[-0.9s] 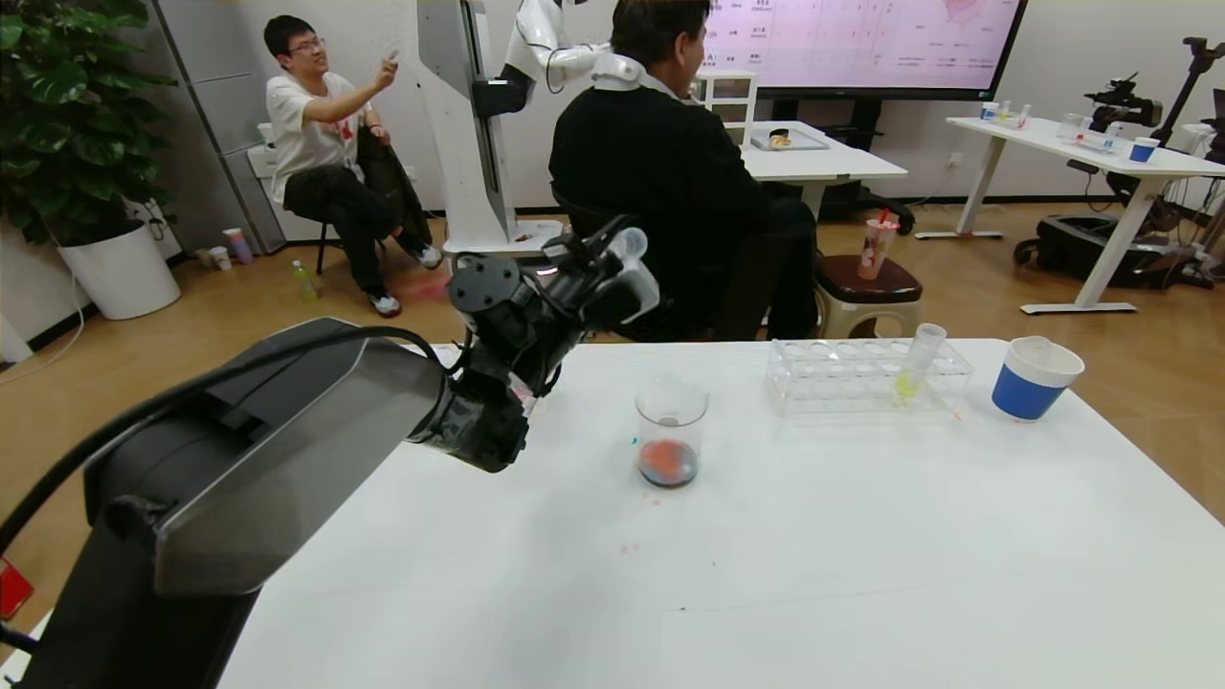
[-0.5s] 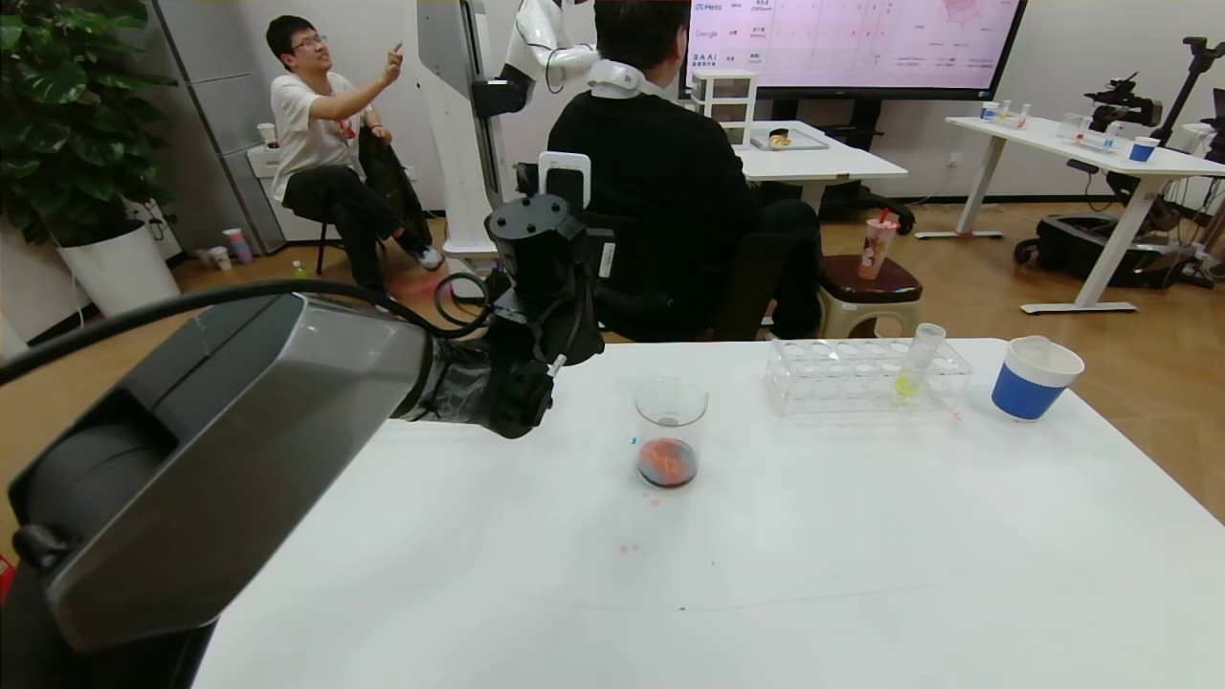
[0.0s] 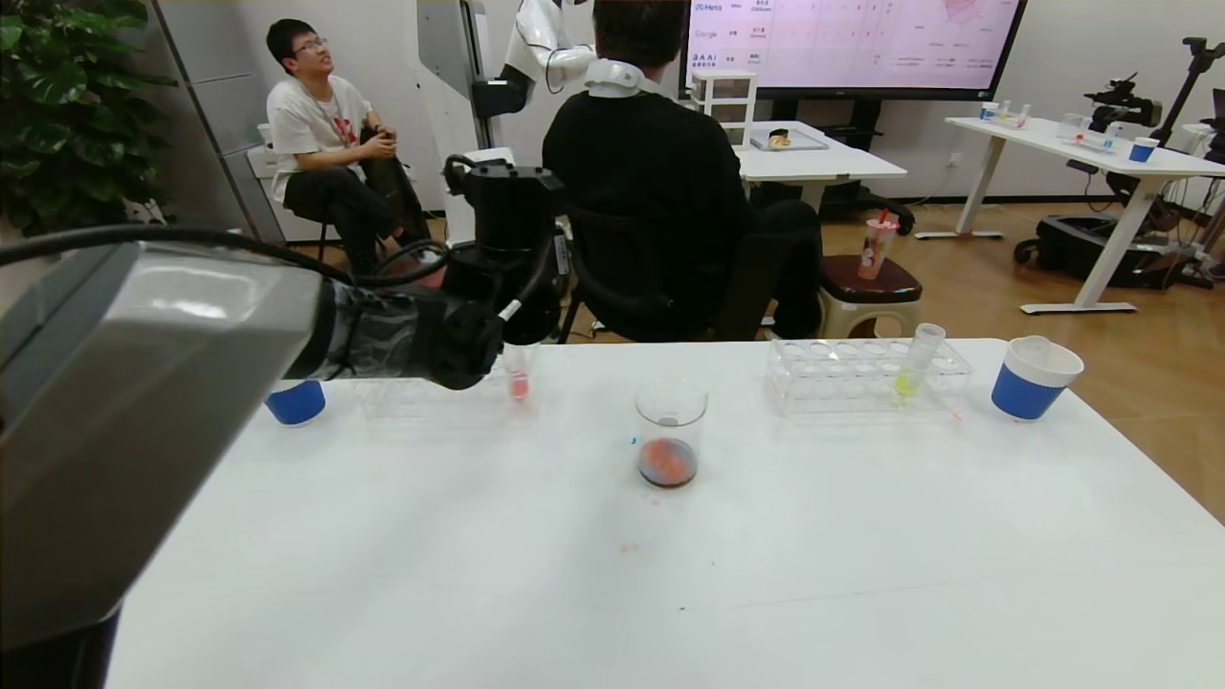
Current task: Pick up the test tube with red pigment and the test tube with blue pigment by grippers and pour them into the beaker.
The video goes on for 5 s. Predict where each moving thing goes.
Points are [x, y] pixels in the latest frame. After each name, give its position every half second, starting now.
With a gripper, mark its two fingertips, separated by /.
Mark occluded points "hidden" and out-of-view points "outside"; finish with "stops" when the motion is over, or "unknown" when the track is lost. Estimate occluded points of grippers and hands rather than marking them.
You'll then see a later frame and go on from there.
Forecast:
robot's left gripper: [492, 238]/[515, 234] [354, 239]/[379, 234] [256, 251]/[283, 246] [235, 281]/[262, 276] [225, 303]/[250, 297] [245, 325]/[269, 320] [221, 340]/[303, 321] [220, 321]/[313, 302] [249, 335]/[352, 319] [213, 305]/[329, 288] [165, 329]/[295, 319]

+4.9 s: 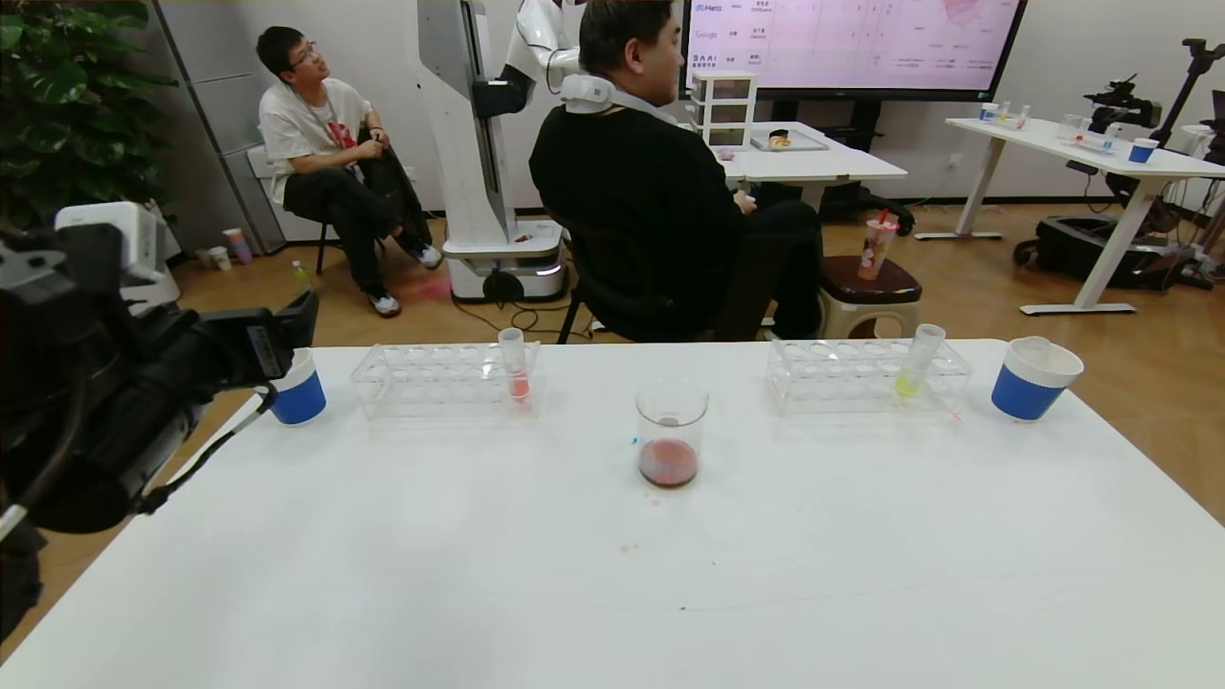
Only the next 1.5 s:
robot's left gripper: [181, 317]/[309, 305] [87, 380]/[231, 373] outside/[140, 561] outside/[98, 683]

